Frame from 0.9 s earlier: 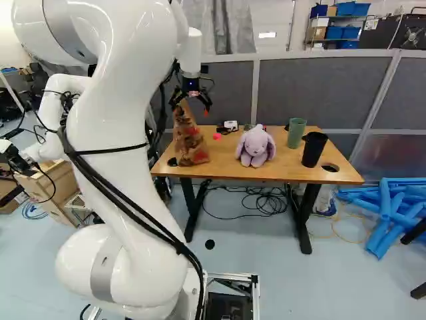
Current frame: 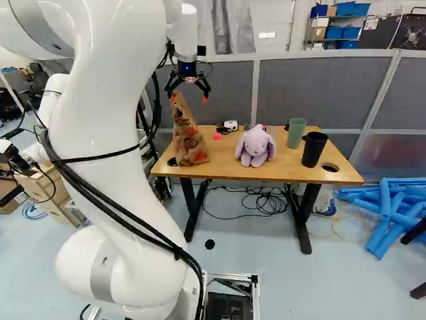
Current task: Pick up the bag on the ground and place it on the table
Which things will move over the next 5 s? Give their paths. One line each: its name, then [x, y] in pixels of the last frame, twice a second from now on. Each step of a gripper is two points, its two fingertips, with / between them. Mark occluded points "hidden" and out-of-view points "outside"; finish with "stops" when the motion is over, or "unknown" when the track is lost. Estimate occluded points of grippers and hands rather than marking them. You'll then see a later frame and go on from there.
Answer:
brown paper bag: [188, 135] [188, 135] [188, 135] [191, 133] [196, 129] [201, 124] stops
black gripper with orange fingertips: [172, 101]/[204, 102] [171, 96]/[203, 96] [170, 90]/[202, 90] [170, 88]/[202, 88] [170, 88]/[202, 88] [170, 88]/[202, 88] [171, 90]/[203, 90] [174, 93]/[205, 93] [178, 100]/[209, 98] [184, 110]/[213, 107] [188, 121]/[216, 117]

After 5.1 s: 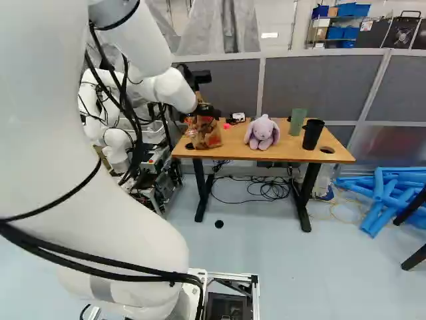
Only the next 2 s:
black gripper with orange fingertips: [188, 123]/[216, 119] [189, 136]/[217, 132] [187, 147]/[215, 142] [185, 154]/[214, 149] [182, 161]/[212, 155]

